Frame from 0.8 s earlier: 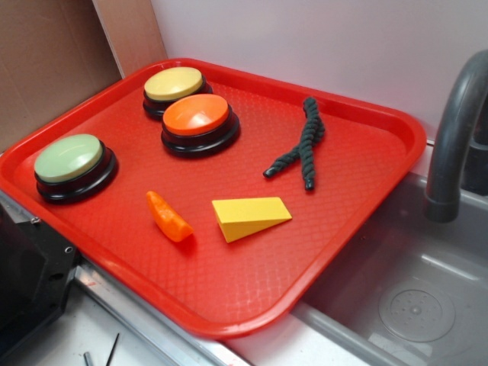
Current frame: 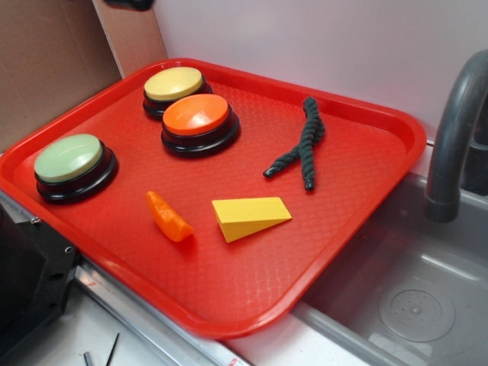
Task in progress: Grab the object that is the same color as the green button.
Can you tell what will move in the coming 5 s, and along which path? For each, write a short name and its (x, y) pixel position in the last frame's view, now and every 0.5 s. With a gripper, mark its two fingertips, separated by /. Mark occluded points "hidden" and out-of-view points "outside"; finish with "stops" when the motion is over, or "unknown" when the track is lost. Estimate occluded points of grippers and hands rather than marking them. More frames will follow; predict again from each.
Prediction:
dark green twisted rope: (304, 143) (304, 143) (304, 143) (304, 143) (304, 143) (304, 143) (304, 143) (300, 125) (292, 95) (285, 65) (270, 43)
robot's right gripper: outside/(138, 5) (111, 2)/(171, 8) (170, 31)/(225, 36) (234, 55)/(293, 58) (269, 101)/(327, 104) (283, 129)/(340, 125) (297, 128)/(352, 126) (309, 128)/(338, 127) (313, 114)/(333, 115) (297, 48)/(314, 54) outside

